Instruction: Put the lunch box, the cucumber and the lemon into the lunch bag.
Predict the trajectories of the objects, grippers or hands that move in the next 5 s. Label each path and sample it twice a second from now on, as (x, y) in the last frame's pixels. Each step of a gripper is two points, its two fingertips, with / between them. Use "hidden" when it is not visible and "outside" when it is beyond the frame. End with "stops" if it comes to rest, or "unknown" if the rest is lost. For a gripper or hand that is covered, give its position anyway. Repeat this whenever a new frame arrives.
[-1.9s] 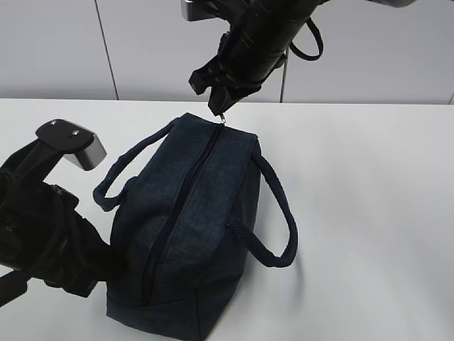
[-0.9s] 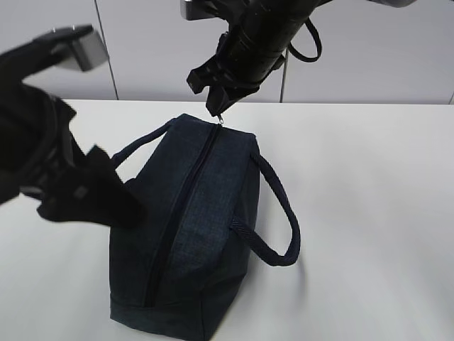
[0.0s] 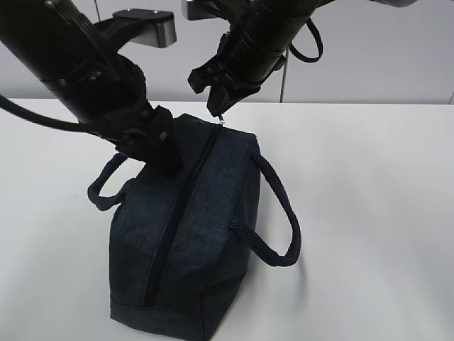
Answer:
dark blue lunch bag: (189, 227) (180, 227) (167, 224) (139, 216) (114, 208) (98, 200) (83, 185) (74, 170) (77, 172) (85, 184) (128, 176)
robot's left gripper: (146, 154)/(171, 166) (159, 166)/(161, 167) (150, 167)/(150, 167) (128, 157)/(128, 157) (105, 140)/(105, 140) (83, 120)/(83, 120) (61, 98)/(61, 98) (31, 66)/(31, 66) (38, 69)/(38, 69) (61, 88)/(61, 88) (97, 92)/(97, 92)
robot's right gripper: (215, 110)/(215, 110) (214, 110)/(214, 110) (213, 111)/(214, 111) (209, 110)/(209, 110) (198, 103)/(198, 103) (195, 100)/(195, 100) (187, 98)/(187, 98) (178, 95)/(178, 95) (178, 96)/(178, 96) (171, 74)/(192, 72) (170, 13)/(199, 14)

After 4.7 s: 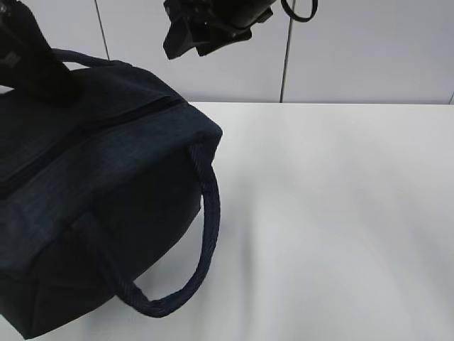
dark blue lunch bag: (88, 189) (150, 169) (213, 149) (229, 148) (231, 152) (233, 157) (230, 159) (222, 159) (216, 158) stops
robot's left gripper: (67, 89)/(67, 89) (124, 93)/(124, 93) (205, 70)/(205, 70) (230, 63)/(230, 63) (232, 70)/(232, 70) (232, 88)/(233, 87) (223, 92)/(243, 81) (193, 81)/(216, 71) (142, 38)/(168, 40) outside outside
robot's right gripper: (170, 51)/(196, 50) outside outside outside outside outside outside outside outside outside outside

